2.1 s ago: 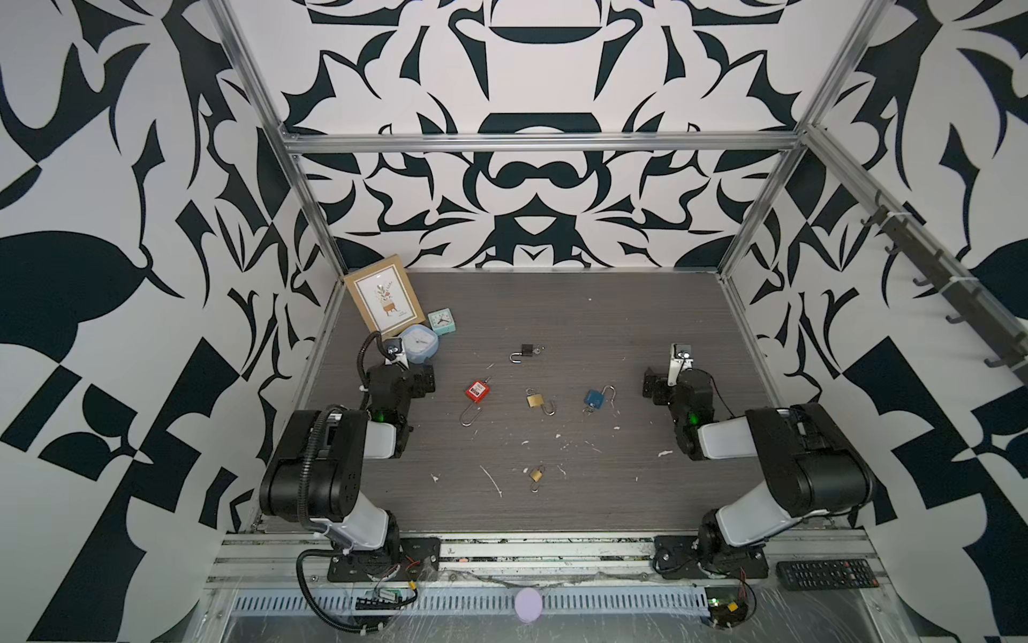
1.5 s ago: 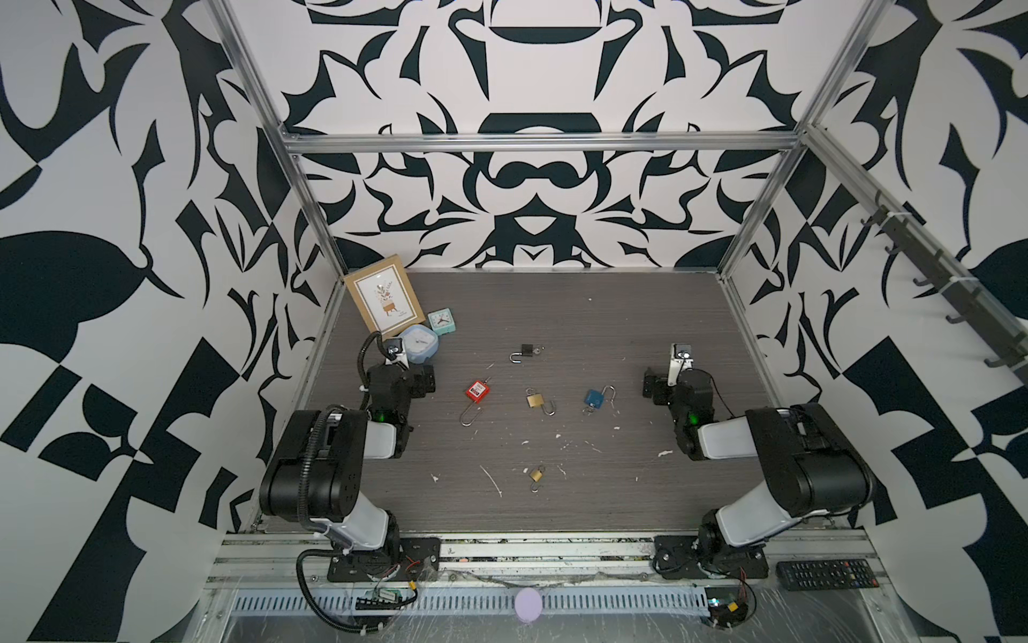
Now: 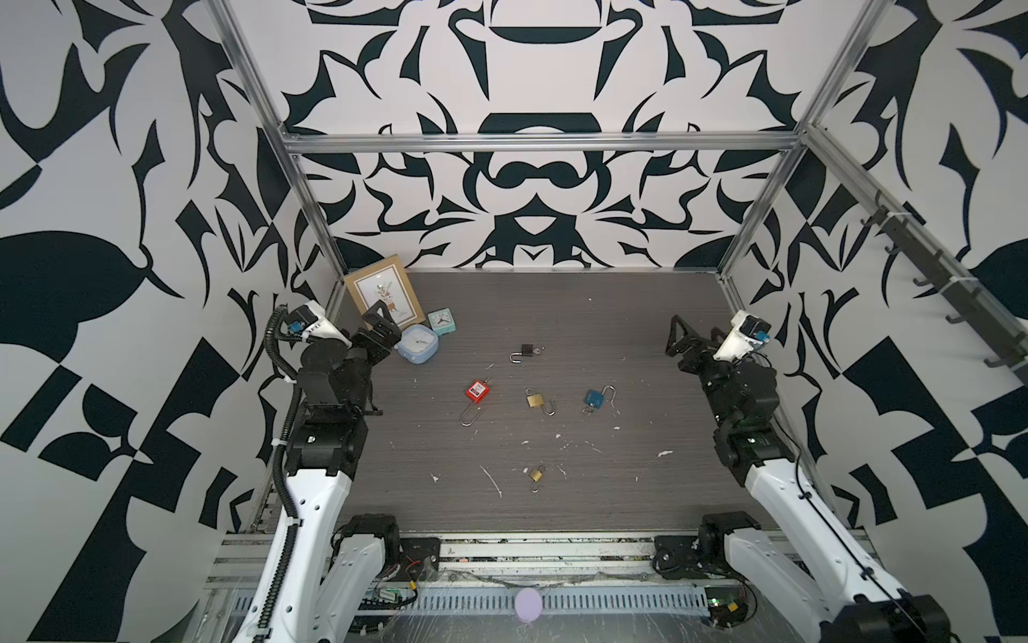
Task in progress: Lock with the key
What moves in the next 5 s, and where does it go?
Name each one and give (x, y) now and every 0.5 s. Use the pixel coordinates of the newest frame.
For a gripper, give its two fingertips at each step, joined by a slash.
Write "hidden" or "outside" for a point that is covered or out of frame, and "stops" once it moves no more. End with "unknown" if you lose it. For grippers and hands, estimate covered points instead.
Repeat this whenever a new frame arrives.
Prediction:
robot's left gripper: (348, 330)/(384, 303) (405, 377)/(442, 352) (445, 404)/(481, 377) (465, 404)/(496, 375) (490, 394)/(516, 366) (485, 397)/(510, 369) (471, 397)/(498, 369) (458, 390)/(487, 366) (465, 384)/(490, 366) (469, 386)/(490, 372) (469, 393)/(489, 380)
robot's right gripper: (675, 317)/(712, 329) (646, 326)/(672, 338) (570, 368)/(599, 362) (539, 411)/(566, 390) stops

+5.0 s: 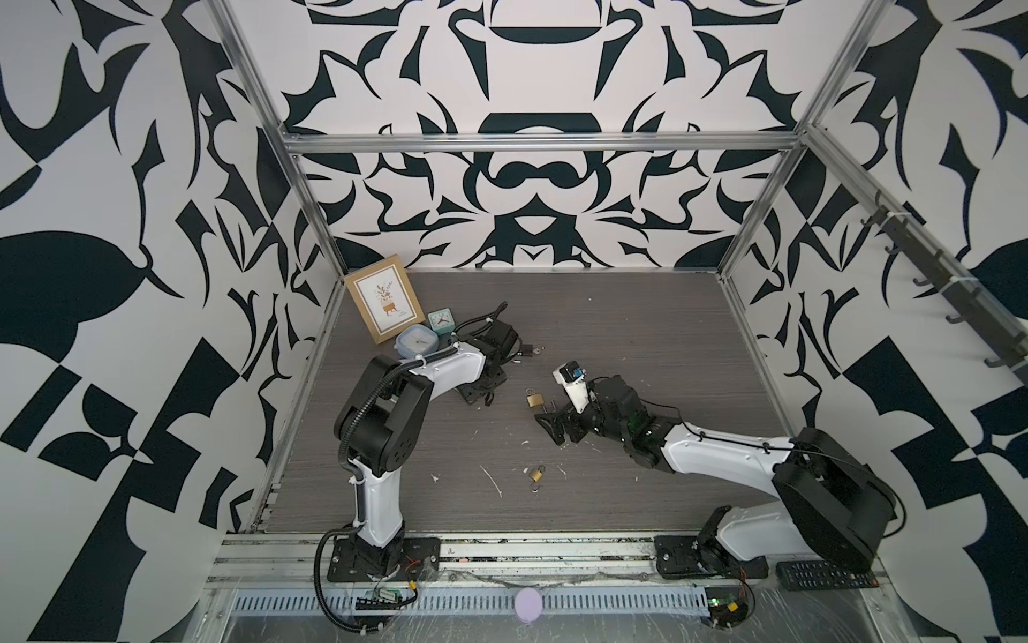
robot's left gripper: (469, 393)/(489, 380) (468, 394)/(483, 385) (464, 394)/(482, 382) (466, 393)/(479, 384) (473, 367)/(489, 362) (500, 364)/(511, 377) (518, 392)/(522, 412) (517, 398)/(519, 418) (518, 396)/(520, 416) (517, 387)/(520, 407) (517, 383)/(520, 402)
robot's right gripper: (537, 416)/(564, 392) (537, 417)/(565, 393) (538, 419)/(566, 395) (538, 414)/(566, 391) (562, 372)/(601, 359) (592, 341)/(628, 338) (569, 388)/(586, 373) (547, 405)/(557, 391) (547, 403)/(551, 398) (545, 393)/(545, 392) (537, 389)/(538, 389)

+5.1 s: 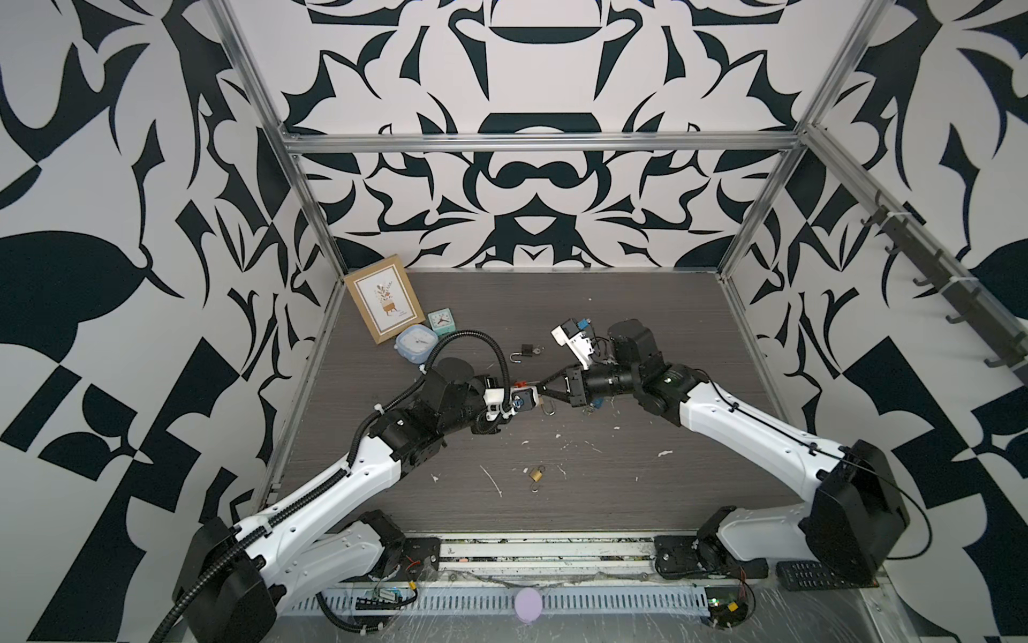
red padlock: (524, 392) (525, 388) (526, 384) (524, 362) (515, 330) (510, 325) (513, 327) (513, 327) (514, 328) (513, 326) hidden
robot's left gripper: (517, 383)/(521, 402) (517, 384)/(523, 403) (520, 381)/(529, 398) (516, 365)/(530, 378) (507, 331)/(523, 336) (508, 333)/(522, 335) (509, 336)/(523, 337) (510, 337)/(524, 338) (512, 338)/(525, 338) (508, 336)/(523, 335) (499, 340)/(515, 337)
robot's right gripper: (536, 389)/(536, 389) (535, 387)/(535, 386) (532, 382)/(538, 378) (551, 372)/(570, 357) (552, 386)/(569, 365) (525, 378)/(537, 362) (512, 367)/(523, 355) (507, 363)/(515, 355) (507, 362)/(511, 358) stops

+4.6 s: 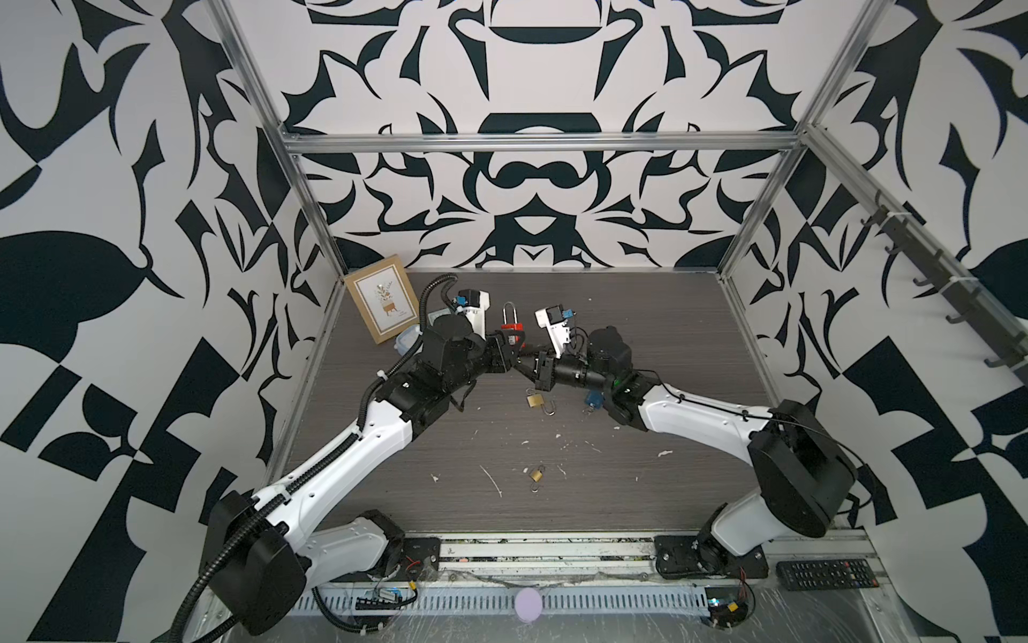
red padlock: (512, 325) hidden hidden hidden (483, 351) hidden hidden hidden hidden (487, 363) (487, 362)
small key: hidden hidden hidden (501, 366) (495, 364) (509, 371) (525, 379) (543, 385) (549, 389) stops
robot's left gripper: (507, 335)/(522, 334) (498, 343)/(514, 338) (496, 347)/(511, 340) (482, 350)/(495, 340) (470, 352)/(482, 339) (432, 329)/(444, 317) (461, 345)/(478, 341) (483, 397)/(499, 400) (484, 367)/(499, 369) stops
robot's right gripper: (507, 357)/(507, 356) (505, 362)/(506, 362) (505, 368)/(506, 367) (503, 373)/(503, 373) (497, 373)/(497, 373) (507, 403)/(508, 403) (534, 384)/(535, 384) (553, 398)/(554, 398) stops

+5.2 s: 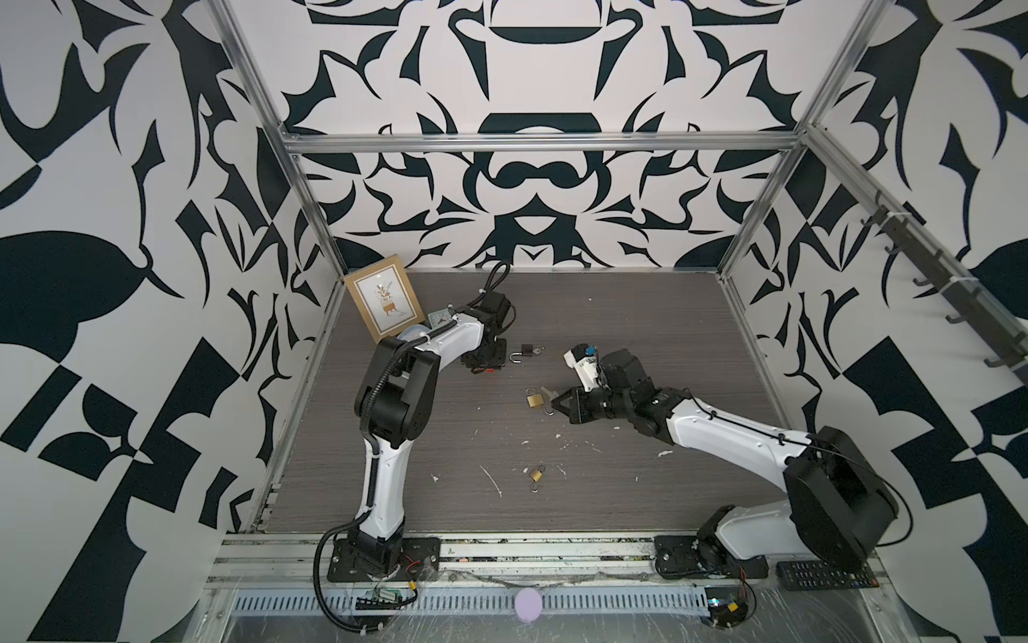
small key: (548, 392) (548, 392) (548, 389) (522, 370) (503, 362) stops
robot's left gripper: (480, 363)/(494, 363) (477, 361)/(496, 363) (473, 348)/(498, 350) (423, 323)/(469, 324) (409, 341)/(456, 343) (413, 343)/(460, 346) (414, 344)/(461, 346) (415, 344)/(461, 346) (415, 344)/(461, 346) (413, 344)/(460, 345) (438, 363)/(480, 356)
robot's right gripper: (553, 404)/(553, 404) (553, 404)/(553, 404) (552, 401)/(553, 401) (529, 375)/(530, 374) (504, 361)/(505, 361) (503, 363)/(504, 363) (502, 362)/(502, 362) (500, 363)/(503, 363) (496, 361)/(503, 362) (507, 336)/(523, 335) (513, 352)/(537, 341)

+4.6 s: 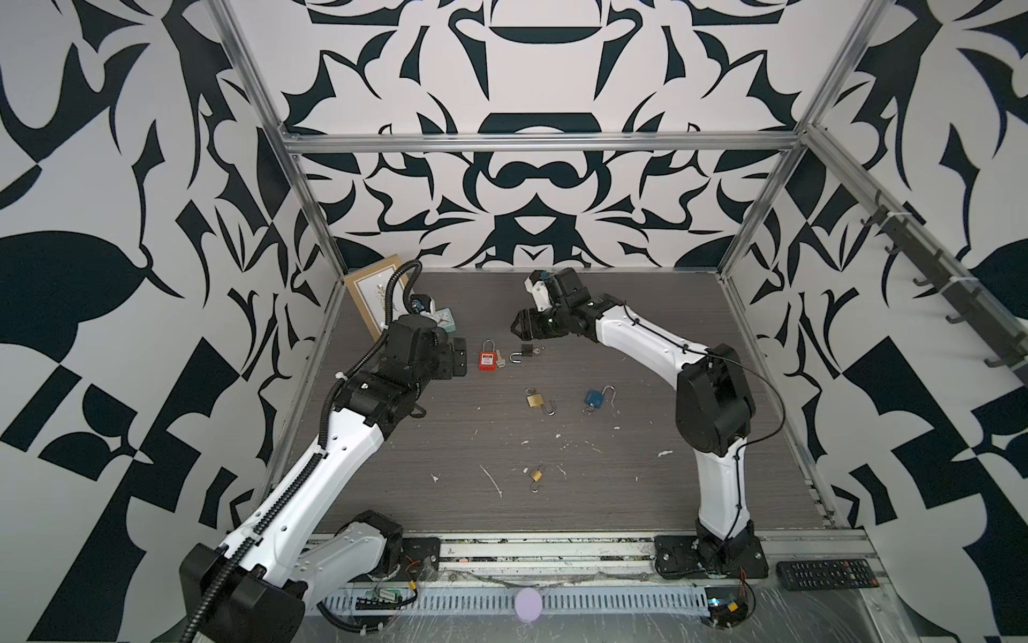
robot's left gripper: (414, 343)/(460, 343) (445, 367)/(486, 361) (455, 377)/(496, 370) (455, 377)/(495, 370) (455, 377)/(495, 370) (454, 379)/(494, 372) (453, 379)/(493, 371) (455, 380)/(495, 373) (482, 367)/(523, 365) (525, 361)/(558, 367) (533, 365)/(560, 370)
robot's right gripper: (511, 329)/(532, 327) (511, 353)/(534, 342) (507, 350)/(529, 338) (514, 359)/(532, 350) (522, 360)/(538, 351) (522, 358)/(533, 350) (537, 362)/(548, 358) (531, 366)/(550, 367) (566, 357)/(587, 361) (600, 368)/(634, 372) (600, 370)/(634, 374)

